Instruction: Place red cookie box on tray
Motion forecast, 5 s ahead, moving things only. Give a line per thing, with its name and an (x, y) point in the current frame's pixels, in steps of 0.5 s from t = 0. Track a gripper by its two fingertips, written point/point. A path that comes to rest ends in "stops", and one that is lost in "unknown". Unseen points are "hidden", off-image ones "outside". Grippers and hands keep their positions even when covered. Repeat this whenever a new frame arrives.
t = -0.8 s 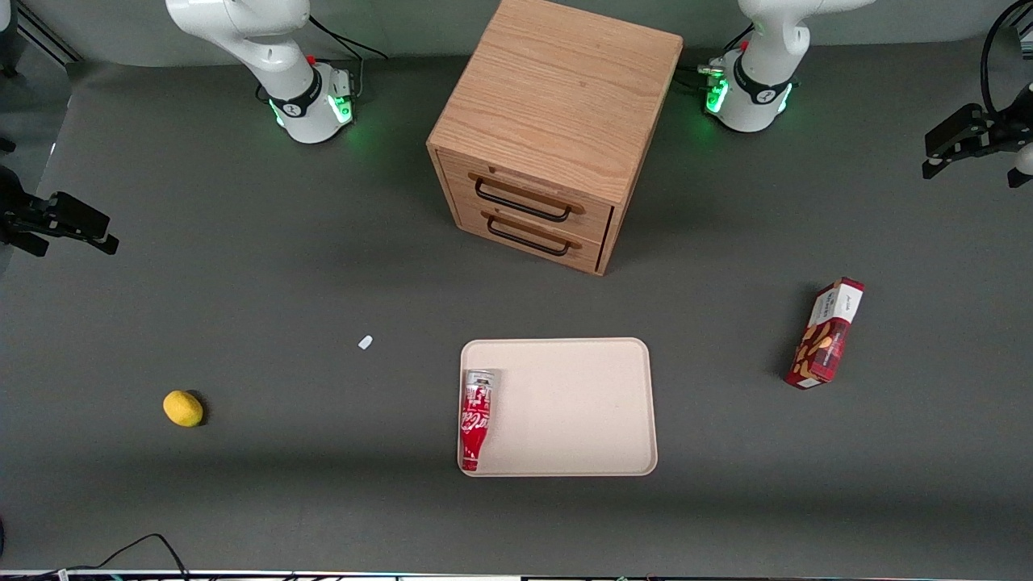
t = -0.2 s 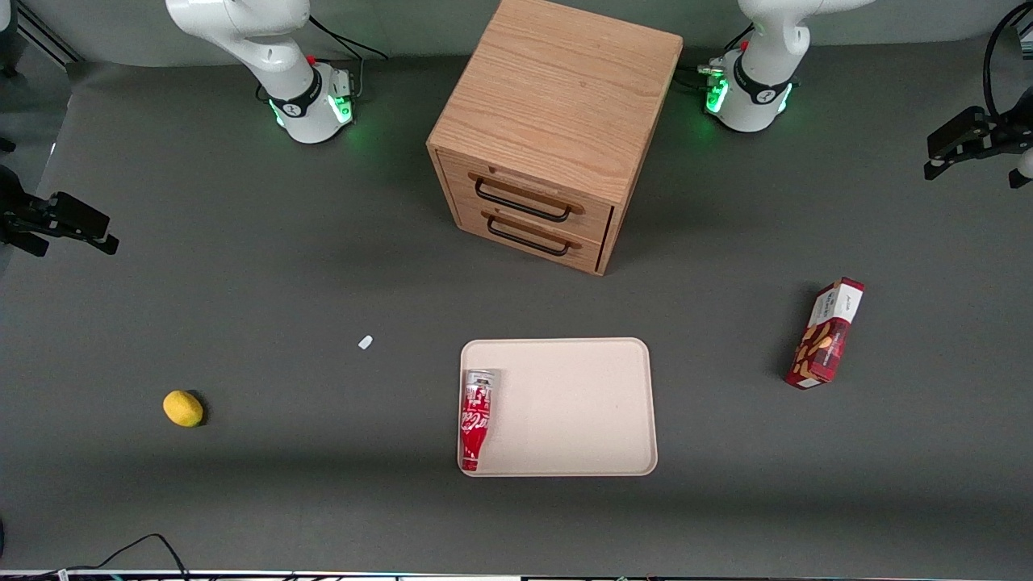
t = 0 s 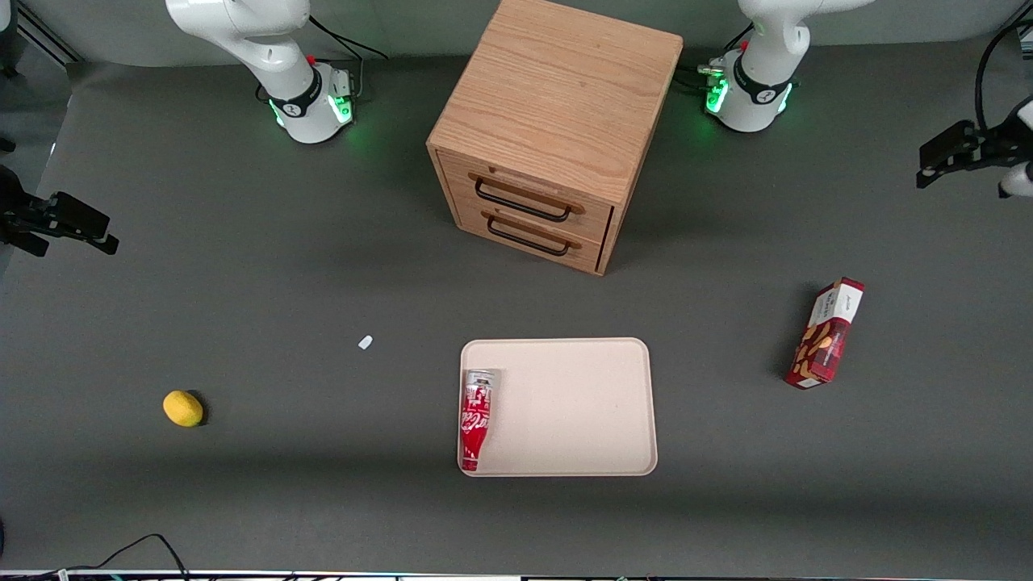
red cookie box: (826, 332) (826, 332) (826, 332) (826, 332) (826, 332) (830, 335) (835, 338) (800, 339) (756, 340) (699, 352) (643, 382)
gripper: (920, 183)/(996, 192) (877, 263)/(941, 276) (835, 304)/(889, 320) (807, 324)/(853, 341) (807, 329)/(842, 342) (819, 335)/(827, 338) (826, 340)/(832, 343) (859, 342)/(867, 345) (824, 338)/(833, 339) (680, 361)/(688, 361) (632, 389)/(639, 389)

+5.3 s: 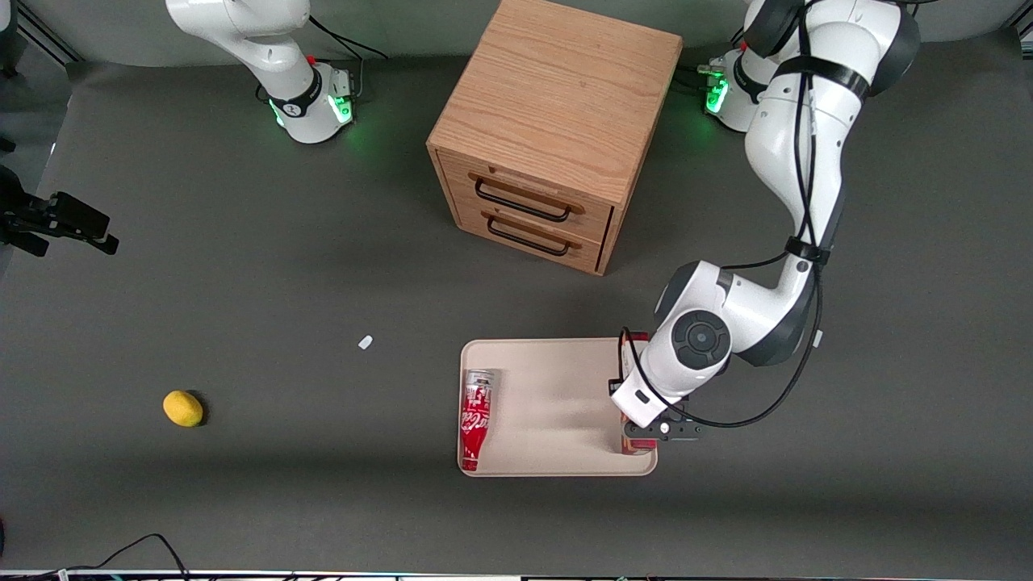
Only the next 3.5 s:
gripper: (633, 398)/(639, 398) (633, 400)/(640, 400) (623, 407)/(649, 407) (615, 409)/(662, 409) (648, 415)/(698, 412) (730, 376)/(786, 368) (839, 294)/(904, 289) (890, 223)/(961, 222)

